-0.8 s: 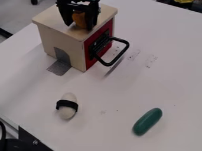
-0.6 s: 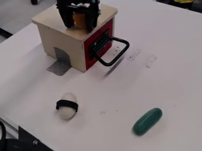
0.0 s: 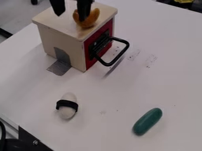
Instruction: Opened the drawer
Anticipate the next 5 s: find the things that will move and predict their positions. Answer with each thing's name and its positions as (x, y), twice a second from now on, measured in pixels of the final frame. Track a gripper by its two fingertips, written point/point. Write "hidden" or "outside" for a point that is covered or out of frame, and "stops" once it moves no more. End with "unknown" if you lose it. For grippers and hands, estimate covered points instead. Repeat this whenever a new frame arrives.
red-fronted wooden drawer with black handle: (83, 38) (83, 38) (83, 38) (83, 38) (83, 38) (83, 38) (84, 38) (94, 43) (105, 48) (112, 52) (114, 52)
black robot gripper: (59, 16)/(82, 21) outside (98, 24)/(127, 36) (98, 46)/(121, 55) (105, 59)/(126, 69) (108, 63)/(124, 72) (111, 67)/(122, 75) (124, 74)/(130, 79) (136, 81)/(142, 86) (146, 74)/(157, 83) (141, 54)/(165, 66)

